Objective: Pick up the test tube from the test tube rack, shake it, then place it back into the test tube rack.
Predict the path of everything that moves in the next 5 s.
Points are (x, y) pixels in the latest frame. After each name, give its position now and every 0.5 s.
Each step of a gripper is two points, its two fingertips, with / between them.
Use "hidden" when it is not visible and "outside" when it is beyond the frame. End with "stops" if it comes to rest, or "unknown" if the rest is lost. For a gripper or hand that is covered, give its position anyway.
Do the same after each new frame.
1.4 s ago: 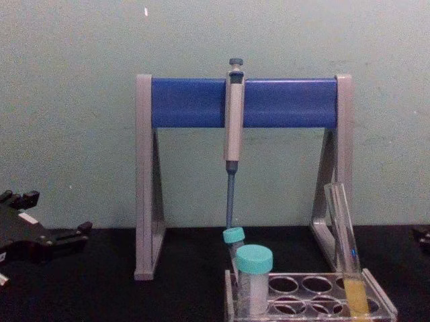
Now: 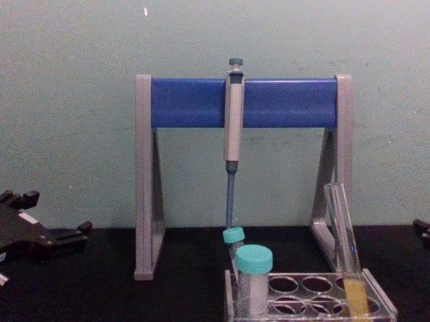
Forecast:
robot's right gripper: (420, 225)/outside (410, 200)/outside (397, 188)/outside (359, 211)/(396, 178) (327, 229)/(359, 195) (314, 228)/(343, 195) (312, 229)/(342, 198) (315, 226)/(345, 195) (315, 225)/(345, 195) (318, 220)/(339, 199) (327, 213)/(335, 205)

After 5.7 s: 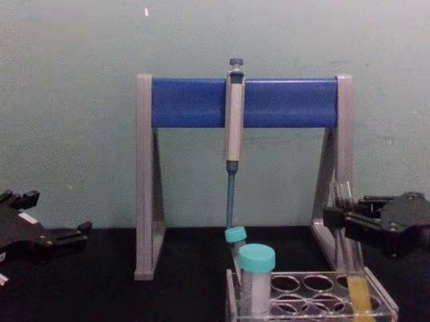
glass test tube with yellow liquid: (353, 256) (354, 230) (354, 176) (339, 147) (325, 149) (346, 151) (318, 147) (331, 164) (340, 156) (320, 144) (330, 160)
robot's right gripper: (327, 213)/(335, 205) (331, 175)/(338, 169) (341, 114)/(348, 109) (324, 87)/(333, 82) (309, 91)/(317, 87) (332, 95)/(340, 90) (304, 88)/(312, 84) (309, 101)/(315, 97) (327, 99)/(335, 93) (306, 78)/(314, 76) (306, 96)/(312, 93)

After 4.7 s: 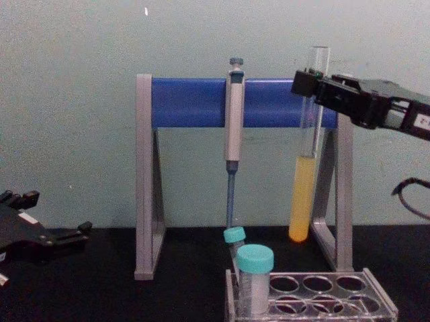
glass test tube with yellow liquid: (308, 144) (344, 170) (345, 159) (343, 164) (340, 169) (339, 174) (347, 183) (359, 198) (364, 215) (364, 230) (362, 239)
robot's right gripper: (296, 80)/(303, 77) (326, 104)/(332, 100) (330, 100)/(337, 96) (294, 94)/(301, 91) (312, 104)/(318, 100) (324, 109)/(330, 105) (328, 117)/(334, 113) (344, 134)/(350, 129) (345, 151)/(350, 145) (346, 170)/(351, 164) (344, 185)/(349, 180)

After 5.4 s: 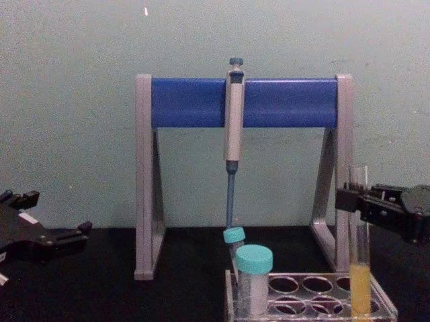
glass test tube with yellow liquid: (359, 246) (358, 251) (359, 255) (359, 255) (356, 255) (353, 256) stops
robot's right gripper: (340, 194)/(345, 189) (337, 206)/(343, 201) (338, 210)/(344, 204) (338, 209)/(344, 204) (332, 212)/(345, 199) (328, 218)/(351, 195) (327, 209)/(353, 186) (347, 137)/(389, 121) (353, 167)/(402, 156) (352, 208)/(403, 197) (351, 216)/(402, 204)

